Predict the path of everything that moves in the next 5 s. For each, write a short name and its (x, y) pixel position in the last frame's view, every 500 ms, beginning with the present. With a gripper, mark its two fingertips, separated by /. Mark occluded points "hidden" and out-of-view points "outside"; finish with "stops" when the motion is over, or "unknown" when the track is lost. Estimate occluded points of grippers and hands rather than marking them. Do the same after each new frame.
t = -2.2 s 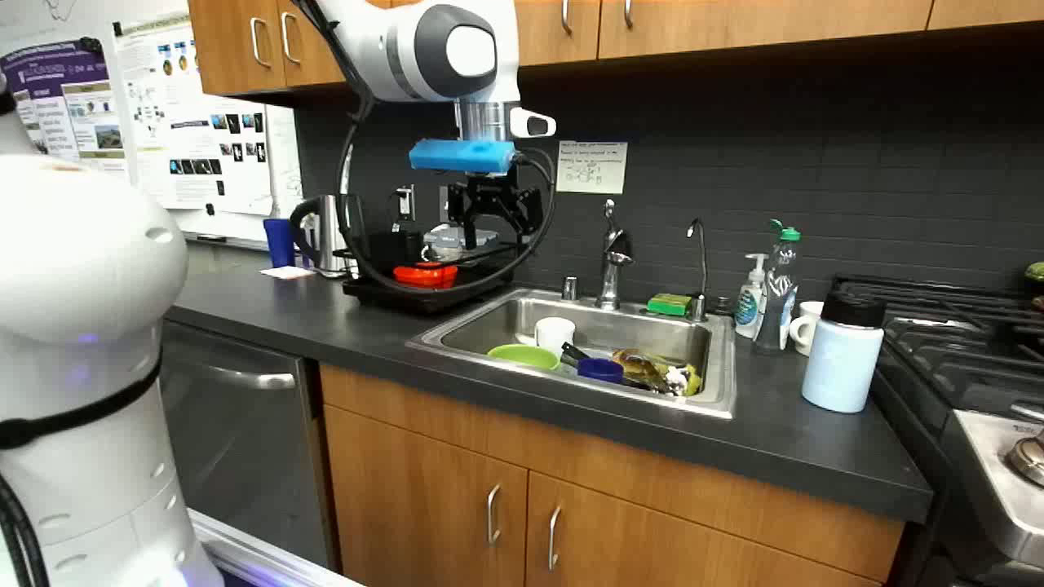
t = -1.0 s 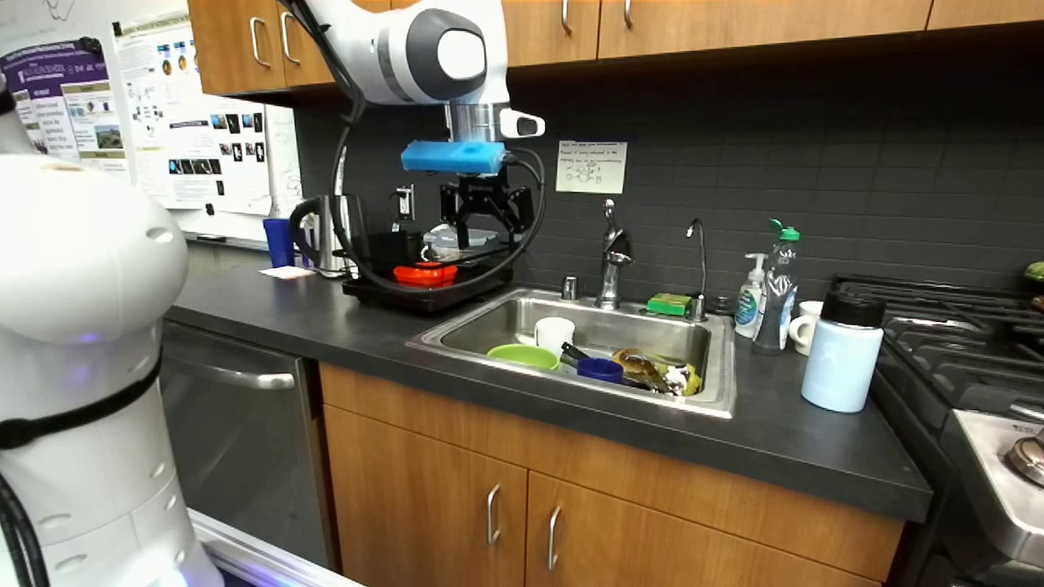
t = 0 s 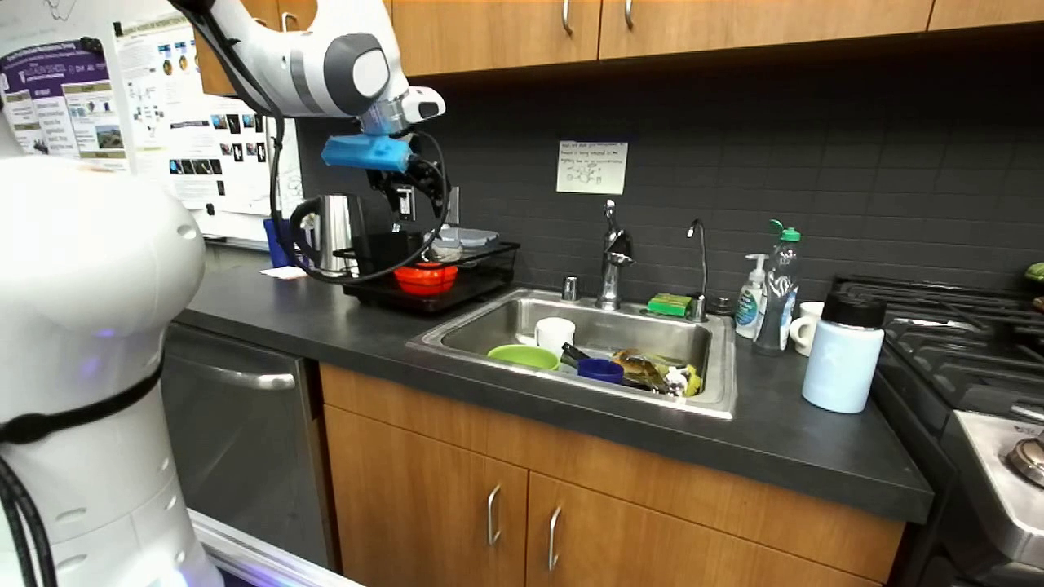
gripper: (440, 219)/(400, 214) (399, 217)/(357, 217) (366, 206)/(320, 214) (367, 195)/(324, 202) (372, 214)/(333, 221) (390, 223)/(354, 229) (409, 234)/(377, 237) (412, 237)/(382, 238) (416, 248)/(386, 248) (423, 259)/(393, 258) (428, 270)/(399, 269)

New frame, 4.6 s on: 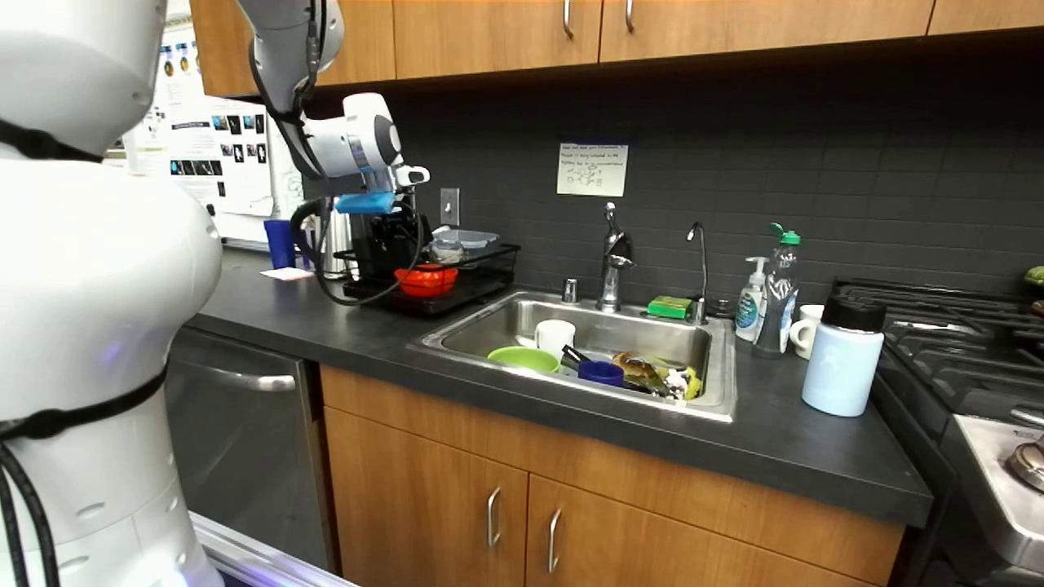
red bowl: (426, 280) (426, 280) (426, 280) (426, 280) (426, 280) (426, 280) (428, 280) (430, 280) (429, 275) (425, 264) (417, 251)
gripper: (424, 261)/(395, 260) (427, 271)/(398, 270) (417, 278)/(387, 277) (423, 274)/(393, 273) (427, 271)/(397, 271) (430, 277)/(400, 276) (425, 280)/(408, 279) (412, 279)/(410, 279) (412, 273)/(410, 273) (407, 259)/(405, 259) (396, 248)/(394, 248)

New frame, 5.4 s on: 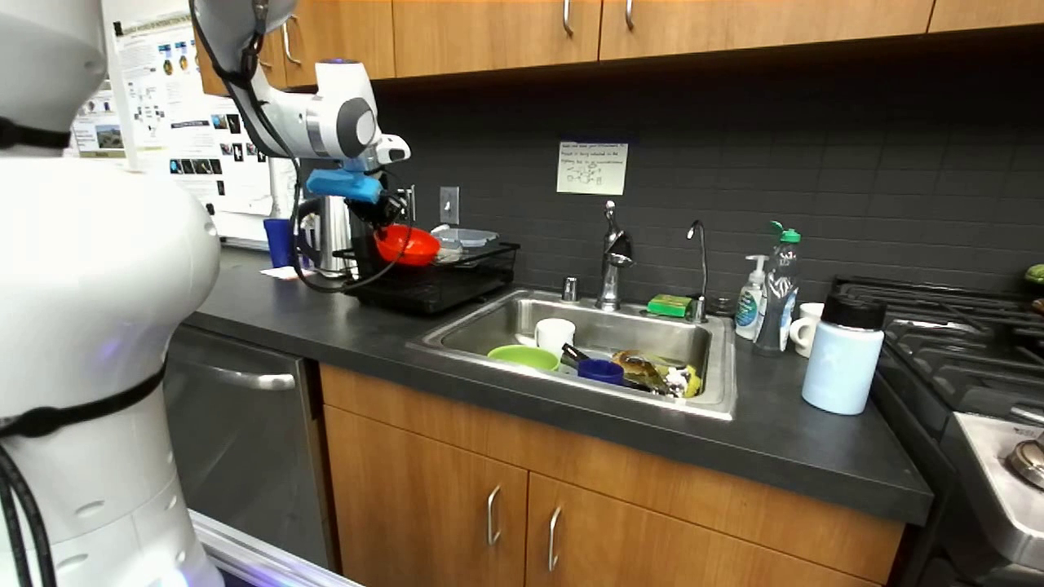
red bowl: (406, 246) (374, 240) (341, 248) (304, 262) (269, 280) (228, 293) (197, 284) (228, 270) (259, 269) (223, 275) (199, 285)
gripper: (383, 241)/(381, 240) (348, 232)/(346, 232) (311, 240)/(308, 240) (272, 255)/(269, 255) (232, 277)/(229, 278) (186, 295)/(182, 296) (151, 290)/(148, 291) (195, 276)/(192, 278) (227, 279)/(224, 280) (189, 284)/(186, 286) (164, 300)/(161, 301)

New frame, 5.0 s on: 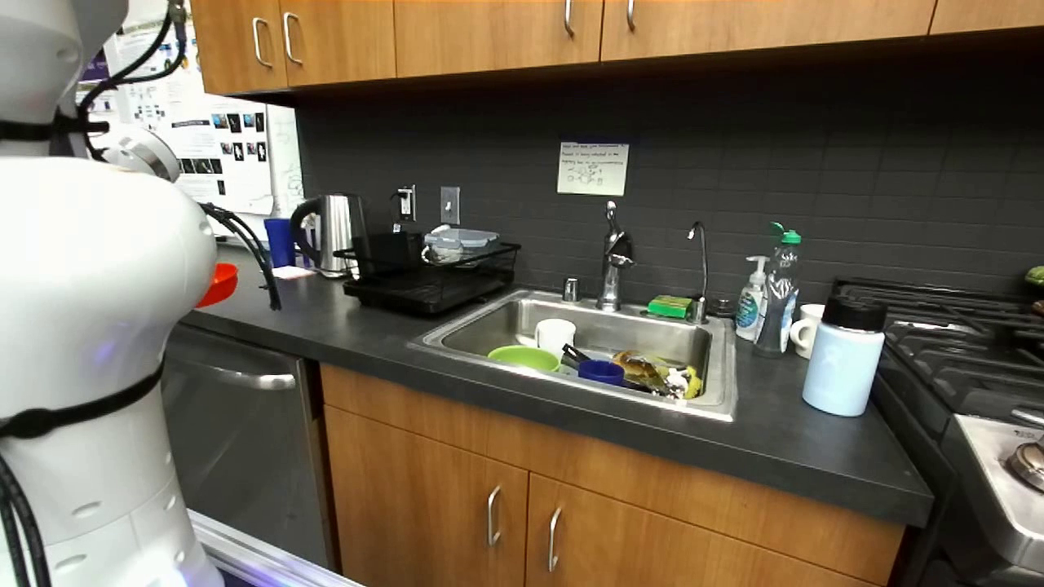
red bowl: (199, 285) (195, 295) (195, 290) (222, 257) (269, 254) (278, 270) (288, 287) stops
gripper: (164, 300)/(161, 301) (163, 326)/(160, 328) (164, 307)/(162, 309) (186, 266)/(183, 267) (253, 269)/(251, 271) (256, 283)/(254, 285) (273, 273)/(259, 286) (321, 253)/(289, 275) (341, 241)/(303, 258) (336, 220)/(295, 231) (336, 222)/(294, 233)

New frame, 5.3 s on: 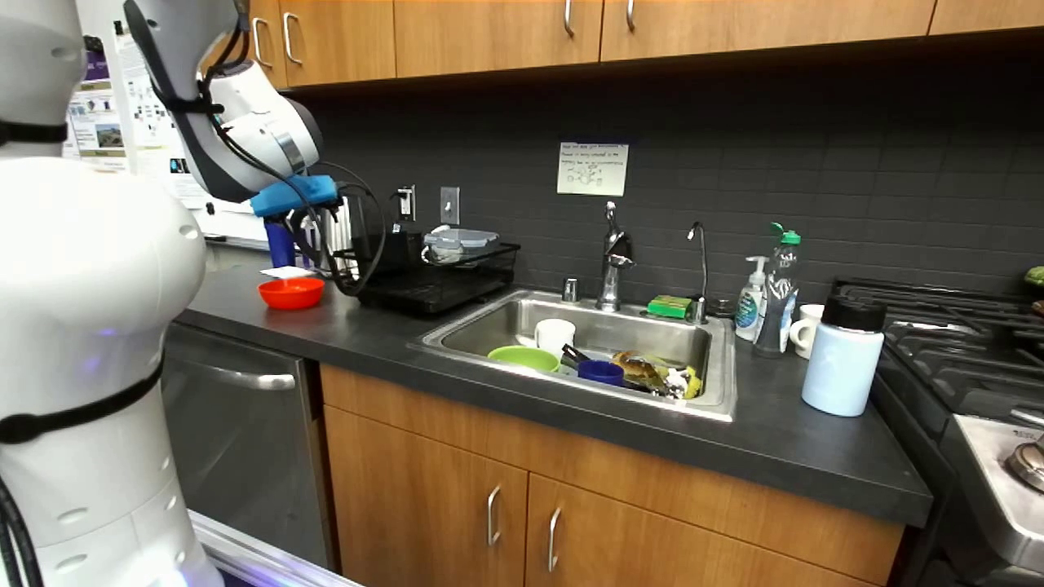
gripper: (335, 222)/(294, 232) (328, 186)/(289, 200) (325, 180)/(290, 197) (338, 198)/(307, 215) (355, 201)/(326, 217) (366, 196)/(339, 212) (366, 195)/(339, 211) (366, 196)/(339, 212) (358, 192)/(333, 210) (357, 171)/(334, 190) (358, 161)/(331, 181)

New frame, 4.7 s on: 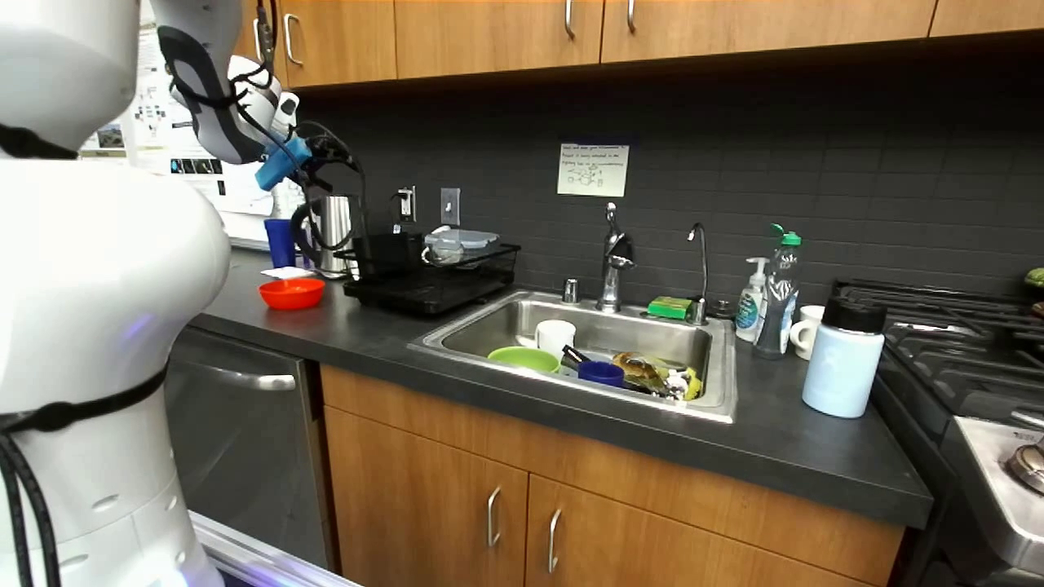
gripper: (358, 169)/(333, 188) (357, 162)/(329, 182) (361, 186)/(333, 205) (378, 189)/(352, 209) (375, 198)/(349, 214) (386, 202)/(361, 217) (394, 207)/(369, 221) (391, 209)/(366, 222) (399, 215)/(374, 227) (407, 217)/(382, 229) (411, 218)/(386, 228)

